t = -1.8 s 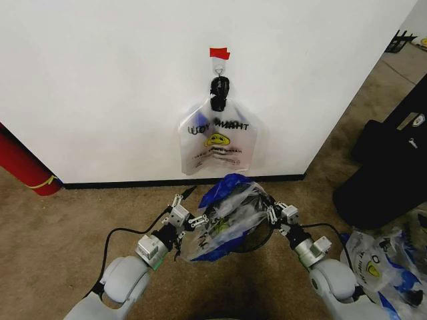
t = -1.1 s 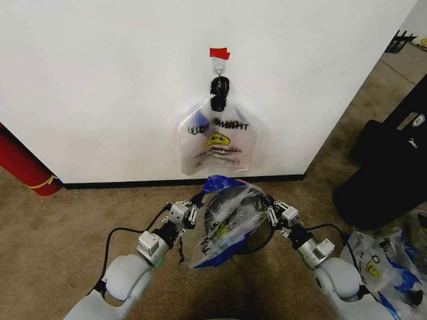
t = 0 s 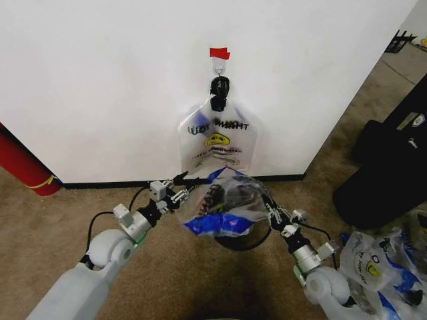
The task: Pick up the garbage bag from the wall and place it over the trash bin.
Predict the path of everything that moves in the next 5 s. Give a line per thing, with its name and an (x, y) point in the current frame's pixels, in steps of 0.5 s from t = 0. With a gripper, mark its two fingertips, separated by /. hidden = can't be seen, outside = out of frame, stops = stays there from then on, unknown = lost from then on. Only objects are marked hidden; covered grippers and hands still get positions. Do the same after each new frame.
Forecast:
clear garbage bag with blue handles: (221, 203) (223, 201) (225, 199) (226, 197) (229, 196) (232, 197) (224, 197) (225, 198) stops
red trash bin with black rim: (236, 213) (236, 210) (237, 208) (238, 205) (240, 199) (237, 191) (225, 195) (224, 197) stops
robot's left gripper: (188, 174)/(198, 179) (211, 196)/(229, 224) (215, 206)/(225, 222) (218, 215)/(219, 216) (223, 227)/(223, 227) (228, 251)/(228, 252) (214, 243)/(214, 243) (202, 239)/(205, 244) (179, 186)/(196, 197) (209, 195)/(216, 197) (218, 200)/(218, 200)
robot's right gripper: (263, 197)/(263, 197) (270, 190)/(270, 190) (266, 189)/(266, 189) (266, 185)/(265, 185) (270, 183)/(270, 183) (271, 179)/(271, 179) (259, 186)/(259, 186) (260, 184)/(260, 184) (265, 187)/(265, 187) (259, 188)/(259, 187) (256, 188)/(256, 188)

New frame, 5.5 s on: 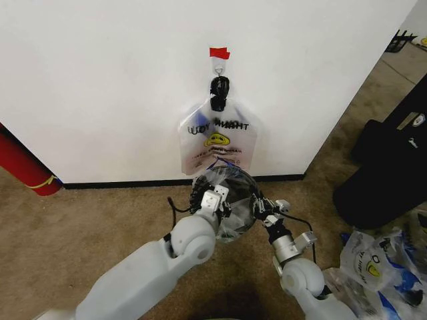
clear garbage bag with blue handles: (225, 201) (222, 201) (218, 200) (216, 201) (214, 201) (212, 201) (211, 201) (209, 201) (206, 201) (202, 203) (204, 199)
red trash bin with black rim: (225, 199) (222, 199) (218, 200) (216, 201) (214, 203) (212, 203) (211, 203) (210, 203) (207, 203) (203, 205) (205, 201)
robot's left gripper: (226, 197)/(226, 197) (225, 192)/(225, 192) (224, 188)/(224, 188) (222, 197)/(222, 197) (220, 208)/(220, 208) (222, 201)/(223, 201) (223, 191)/(223, 191) (223, 195)/(223, 195) (216, 211)/(216, 211) (218, 202)/(218, 202) (220, 194)/(220, 194)
robot's right gripper: (253, 187)/(253, 187) (251, 186)/(251, 186) (248, 186)/(248, 186) (250, 185)/(250, 185) (243, 183)/(243, 183) (240, 185)/(240, 185) (237, 185)/(237, 185) (238, 184)/(238, 184) (233, 183)/(233, 183) (229, 186)/(229, 186) (234, 183)/(233, 183)

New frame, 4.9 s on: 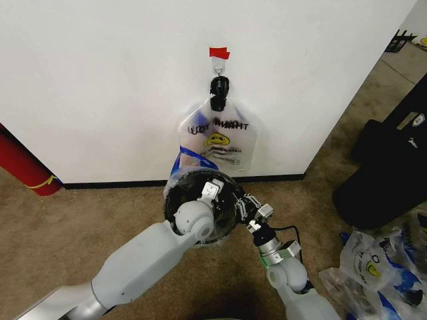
clear garbage bag with blue handles: (202, 201) (214, 191) (216, 200) (218, 209) (220, 217) (220, 222) (223, 216) (228, 208) (233, 201) (234, 197) (230, 201)
red trash bin with black rim: (202, 203) (214, 190) (216, 200) (218, 209) (219, 219) (219, 224) (220, 215) (226, 207) (232, 200) (234, 197) (230, 201)
robot's left gripper: (218, 193)/(218, 193) (208, 198)/(209, 198) (195, 188)/(198, 189) (190, 170)/(207, 178) (176, 167)/(200, 174) (172, 161)/(195, 166) (183, 165)/(204, 173) (182, 160)/(203, 170) (168, 152)/(192, 160) (173, 196)/(199, 203) (168, 205)/(194, 212)
robot's right gripper: (231, 184)/(231, 184) (243, 179)/(243, 179) (241, 184)/(241, 184) (249, 192)/(249, 192) (243, 195)/(243, 195) (244, 200)/(244, 200) (251, 191)/(251, 191) (247, 189)/(247, 189) (251, 186)/(251, 187) (266, 186)/(265, 186) (265, 188)/(265, 188)

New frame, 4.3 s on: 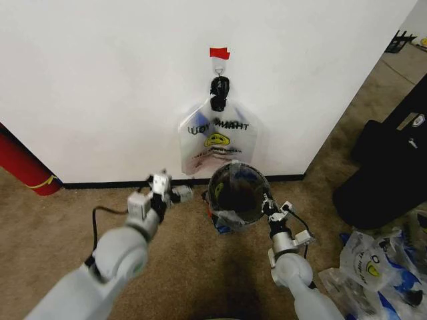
clear garbage bag with blue handles: (236, 196) (232, 199) (228, 203) (218, 217) stops
red trash bin with black rim: (236, 196) (232, 200) (228, 203) (218, 216) stops
robot's left gripper: (167, 173)/(193, 180) (181, 207)/(206, 213) (144, 201)/(171, 207) (145, 201)/(173, 206) (145, 203)/(173, 208) (143, 206)/(172, 211) (143, 206)/(172, 211) (152, 204)/(180, 209) (200, 209)/(226, 223) (218, 213)/(242, 230) (222, 216)/(244, 232)
robot's right gripper: (265, 189)/(265, 189) (266, 183)/(266, 183) (259, 196)/(259, 196) (242, 208)/(242, 208) (241, 206)/(241, 206) (245, 208)/(240, 206) (252, 212)/(236, 206) (257, 209)/(240, 204) (252, 214)/(237, 205) stops

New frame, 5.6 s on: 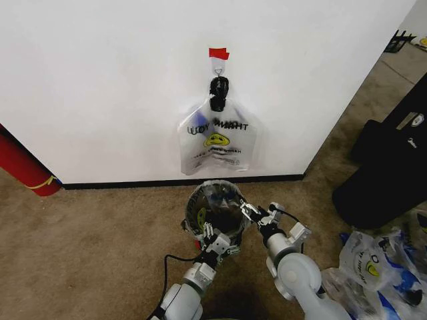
robot's left gripper: (219, 216)/(241, 232) (207, 201)/(234, 217) (202, 203)/(230, 218) (202, 207)/(230, 222) (199, 200)/(227, 214) (198, 196)/(225, 210) (198, 197)/(225, 211) (196, 199)/(223, 213) (189, 198)/(217, 211) (136, 162)/(169, 166) (116, 147)/(149, 148)
robot's right gripper: (257, 206)/(241, 197) (269, 192)/(250, 191) (277, 195)/(263, 204) (272, 210)/(265, 227) (255, 210)/(251, 221) (254, 215)/(253, 217) (256, 217)/(256, 217) (251, 216)/(251, 216) (266, 222)/(264, 227) (301, 166)/(279, 170) (356, 167)/(316, 164)

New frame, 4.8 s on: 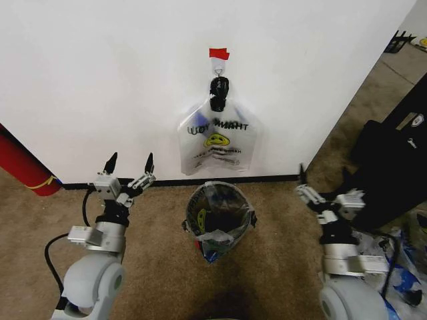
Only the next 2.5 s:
robot's left gripper: (117, 155)/(150, 156) (116, 153)/(150, 157) (118, 161)/(153, 164) stops
robot's right gripper: (337, 168)/(301, 167) (347, 173)/(309, 172) (330, 175)/(295, 178) stops

